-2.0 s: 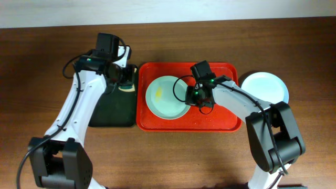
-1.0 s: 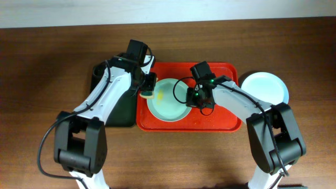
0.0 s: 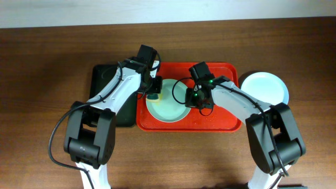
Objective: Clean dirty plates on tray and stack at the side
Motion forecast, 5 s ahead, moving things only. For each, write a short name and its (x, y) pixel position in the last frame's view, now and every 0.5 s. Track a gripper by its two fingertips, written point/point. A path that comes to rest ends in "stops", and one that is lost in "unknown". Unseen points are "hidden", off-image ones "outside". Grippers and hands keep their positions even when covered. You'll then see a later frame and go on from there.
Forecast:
green and yellow sponge: (154, 93) (155, 95) (161, 97) (167, 89) (157, 91) (151, 95) (151, 99) (152, 103) (153, 100) (154, 92) (154, 86)
robot's left gripper: (155, 89)/(155, 89) (156, 92)/(156, 92) (163, 97)/(163, 97) (166, 74)/(166, 74) (154, 84)/(154, 84) (152, 94)/(152, 94) (152, 95)/(152, 95) (149, 103)/(149, 103) (169, 100)/(169, 100) (156, 81)/(156, 81) (156, 92)/(156, 92)
robot's right gripper: (191, 104)/(191, 104) (191, 104)/(191, 104) (192, 104)/(192, 104) (191, 103)/(191, 103) (183, 102)/(188, 103) (188, 99)/(193, 100) stops

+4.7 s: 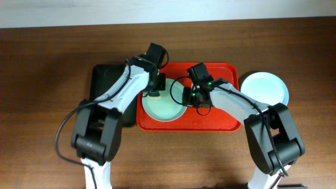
pale green plate: (164, 100) (164, 100) (164, 100) (164, 100) (164, 100) (164, 100) (164, 100) (165, 100) (167, 102) (148, 93) (134, 87)
green and yellow sponge: (155, 89) (153, 84) (150, 80) (138, 77) (117, 81) (108, 88) stops
robot's left gripper: (155, 87)/(155, 87) (167, 92)/(167, 92) (171, 91)/(171, 91) (143, 73)/(143, 73) (107, 77)/(107, 77) (111, 87)/(111, 87) (97, 70)/(114, 69) (75, 54)/(102, 49) stops
robot's right gripper: (187, 102)/(187, 102) (187, 102)/(187, 102) (187, 102)/(187, 102) (183, 102)/(191, 103) (182, 101)/(192, 103) (182, 101)/(192, 103) (181, 102)/(195, 103) (185, 102)/(192, 103) (191, 103)/(192, 103) (180, 90)/(180, 90) (159, 86)/(159, 86)

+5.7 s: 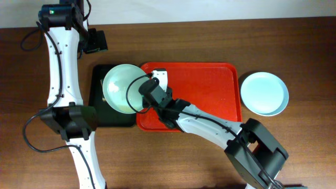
pale green plate: (127, 89) (116, 88) (108, 87) (113, 86) (117, 85) (119, 85) (121, 84) (130, 80) (144, 79) (165, 79) (197, 78)
robot's right gripper: (151, 88)/(151, 88) (140, 79)/(140, 79) (127, 78)/(127, 78) (128, 78)/(128, 78) (130, 80)/(130, 80) (131, 80)/(131, 80) (131, 80)/(131, 80) (143, 77)/(143, 76) (161, 78)/(161, 78) (175, 82)/(175, 82) (208, 89)/(208, 89)

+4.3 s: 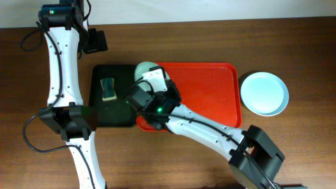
pale green plate: (153, 79) (184, 78) (215, 78) (245, 83) (266, 93) stops
robot's right gripper: (171, 81)/(171, 81) (195, 86)/(195, 86) (225, 90)/(225, 90) (280, 96)/(281, 96) (286, 109)/(286, 110) (278, 104)/(289, 117) (230, 108)/(254, 115) (226, 121)/(226, 121) (214, 120)/(238, 118) (213, 112)/(237, 110) (216, 78)/(242, 69)

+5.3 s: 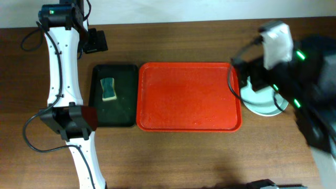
robot's left gripper: (76, 54)/(103, 49) (76, 54)/(103, 49) (76, 54)/(103, 49) (76, 54)/(103, 49) (76, 54)/(103, 49) (76, 54)/(103, 49) (76, 54)/(103, 49) (76, 54)/(103, 49) (76, 54)/(103, 49) (76, 54)/(103, 49) (88, 44)/(116, 40)
robot's right gripper: (232, 60)/(266, 46) (261, 99)/(305, 81) (243, 110)/(278, 95) (238, 124)/(271, 111) (232, 113)/(264, 103) (228, 114)/(257, 105) (232, 115)/(259, 113) stops

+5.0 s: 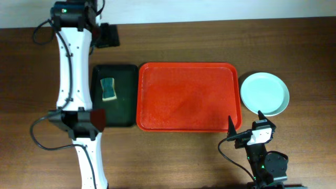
robot's left gripper: (88, 44)/(116, 40) (61, 11)/(101, 6) (5, 53)/(60, 47) (42, 82)/(85, 76) (68, 87)/(102, 83) (80, 103)/(110, 100) (83, 114)/(111, 111) (80, 123)/(107, 117) (86, 119)/(115, 120) stops

